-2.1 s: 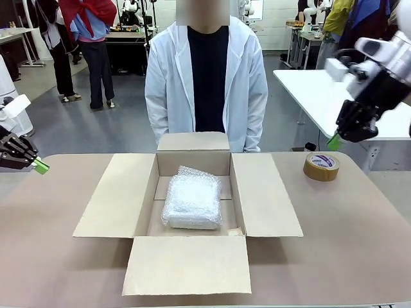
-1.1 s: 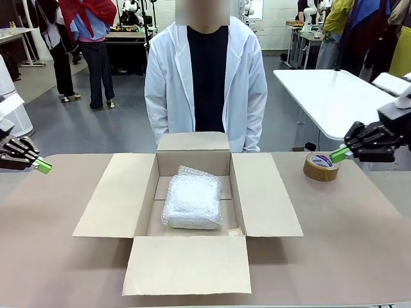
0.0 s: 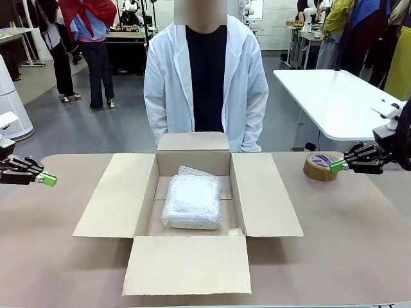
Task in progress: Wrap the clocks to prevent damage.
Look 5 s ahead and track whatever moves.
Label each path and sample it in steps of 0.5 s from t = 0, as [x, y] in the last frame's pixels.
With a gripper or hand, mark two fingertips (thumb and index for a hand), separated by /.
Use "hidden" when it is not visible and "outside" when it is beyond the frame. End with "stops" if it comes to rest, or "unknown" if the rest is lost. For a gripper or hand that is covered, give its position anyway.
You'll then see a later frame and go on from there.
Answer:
hand on the left: outside outside outside outside [141, 186]/[130, 198] [138, 217]/[125, 242] [157, 191]/[153, 218] [183, 180]/[167, 205] [187, 182]/[167, 205] [185, 185]/[166, 206] [184, 187]/[165, 207]
hand on the right: outside [227, 135]/[225, 142] [217, 135]/[217, 140] [214, 141]/[213, 147] [212, 148]/[211, 157] [212, 151]/[210, 162] [212, 151]/[209, 161] [212, 150]/[210, 159] outside outside outside

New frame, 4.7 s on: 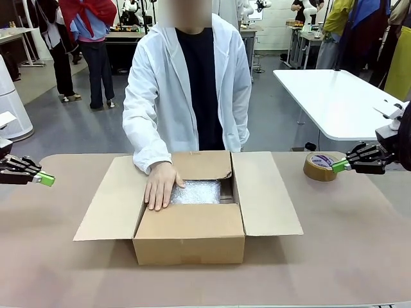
hand on the left: [184, 187]/[165, 207] [184, 187]/[165, 207] [184, 188]/[166, 207] [183, 188]/[166, 207] [183, 189]/[167, 207] [183, 189]/[167, 207] [184, 190]/[168, 207] [182, 183]/[167, 202] [182, 123]/[175, 132] outside outside
robot's left gripper: [53, 184]/[53, 184] [53, 184]/[53, 184] [53, 184]/[53, 184] [53, 184]/[53, 184] [53, 184]/[53, 184] [53, 184]/[53, 184] [53, 184]/[53, 184] [53, 184]/[53, 184] [53, 184]/[53, 184] [54, 184]/[54, 184] [81, 193]/[81, 193]
robot's right gripper: [332, 169]/[332, 169] [325, 177]/[325, 177] [291, 202]/[291, 203] [274, 193]/[274, 193] [257, 173]/[257, 173] [233, 173]/[233, 173] [223, 181]/[223, 181] stops

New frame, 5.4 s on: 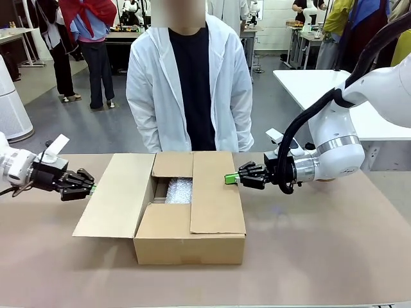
roll of brown packing tape: [321, 167] [321, 167] [321, 167] hidden hidden hidden hidden [198, 128] [194, 150] [192, 160] [191, 162]
hand on the left: outside outside outside outside outside [187, 156]/[182, 164] [191, 139]/[188, 147] [195, 122]/[194, 130] [184, 163]/[183, 173] [190, 222]/[188, 232] [194, 226]/[192, 237]
hand on the right: outside outside outside outside outside [304, 156]/[318, 158] [254, 136]/[260, 141] [204, 116]/[202, 123] [192, 126]/[200, 142] [190, 140]/[198, 148] [189, 144]/[197, 152]
robot's left gripper: [105, 195]/[105, 195] [115, 178]/[115, 178] [150, 183]/[150, 183] [161, 183]/[161, 183] stops

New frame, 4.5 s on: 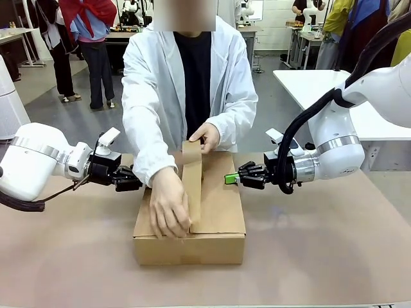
roll of brown packing tape: [192, 160] [191, 162] [190, 163] [189, 160] [190, 150] [191, 148] [192, 151] [192, 153] [193, 155] [193, 155] [206, 151]
hand on the left: [190, 222]/[188, 232] [194, 226]/[192, 237] [197, 230]/[197, 242] [204, 230]/[199, 247] [214, 225]/[199, 250] [218, 223]/[198, 251] [217, 223]/[198, 250] [217, 222]/[198, 250] [214, 200]/[200, 224] [210, 172]/[203, 191] [203, 150]/[205, 164]
hand on the right: [190, 140]/[198, 148] [189, 144]/[197, 152] [188, 147]/[196, 156] [187, 145]/[196, 154] [189, 132]/[196, 143] [190, 130]/[196, 140] [191, 135]/[197, 143] [191, 140]/[198, 146] [191, 141]/[198, 148] [191, 140]/[198, 147] [202, 137]/[210, 143]

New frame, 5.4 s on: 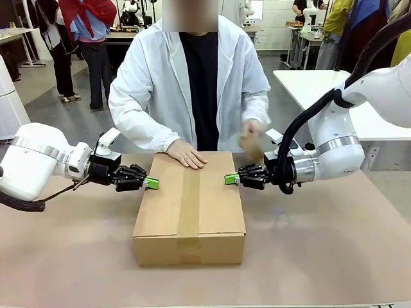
brown cardboard box: [190, 207] [190, 207] [190, 207] [190, 207] [190, 207] [190, 207] [189, 205] [188, 203] [187, 201] [234, 163] [281, 124]
roll of brown packing tape: [252, 148] [312, 173] stops
hand on the left: [203, 156]/[207, 162] [203, 156]/[208, 162] [202, 131]/[195, 137] [188, 139]/[182, 146] [174, 147]/[169, 155] [161, 155]/[156, 164] [160, 151]/[153, 163] [159, 148]/[150, 163] [159, 144]/[147, 163] [199, 124]/[197, 140] [239, 104]/[247, 117]
hand on the right: [244, 135]/[254, 142] [299, 160]/[312, 164] [260, 139]/[265, 144] [251, 144]/[256, 150] [243, 149]/[247, 156] [234, 154]/[238, 162] [230, 150]/[237, 163] [226, 147]/[236, 163] [222, 143]/[235, 164] [243, 119]/[257, 131] [263, 94]/[278, 98]
robot's left gripper: [160, 186]/[160, 186] [160, 186]/[160, 186] [160, 186]/[160, 186] [160, 186]/[160, 186] [145, 163]/[145, 163] [105, 132]/[105, 132] [100, 128]/[100, 127] [101, 128]/[101, 128] [101, 128]/[101, 128] [92, 132]/[103, 120] [94, 132]/[104, 120]
robot's right gripper: [224, 180]/[224, 180] [224, 180]/[224, 180] [224, 180]/[224, 180] [224, 180]/[224, 180] [234, 151]/[234, 152] [262, 137]/[262, 137] [267, 135]/[267, 135] [267, 136]/[267, 136] [267, 136]/[267, 136] [268, 133]/[269, 138] [267, 136]/[269, 151]

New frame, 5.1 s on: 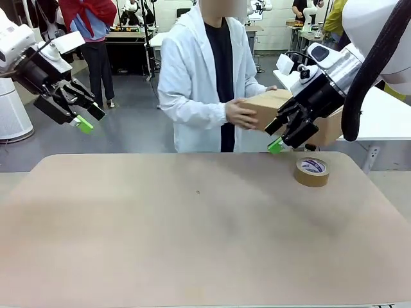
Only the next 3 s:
brown cardboard box: [290, 117] [319, 107] [347, 98] [360, 101] stops
hand on the left: [247, 100]/[257, 113] outside outside outside outside [341, 100]/[354, 110] [341, 100]/[354, 110]
hand on the right: [267, 89]/[283, 92] [279, 84]/[295, 87] [290, 78]/[308, 82] outside [321, 84]/[328, 88] [323, 86]/[326, 91] [323, 86]/[326, 91]
robot's left gripper: [92, 132]/[104, 118] [88, 131]/[104, 116] [88, 131]/[103, 116] [85, 118]/[99, 105] [46, 102]/[63, 93] [5, 99]/[18, 90] [7, 100]/[20, 92]
robot's right gripper: [267, 134]/[269, 151] [265, 132]/[269, 152] [266, 132]/[269, 152] [272, 122]/[276, 138] [317, 104]/[328, 115] [359, 111]/[369, 122] [361, 112]/[368, 123]

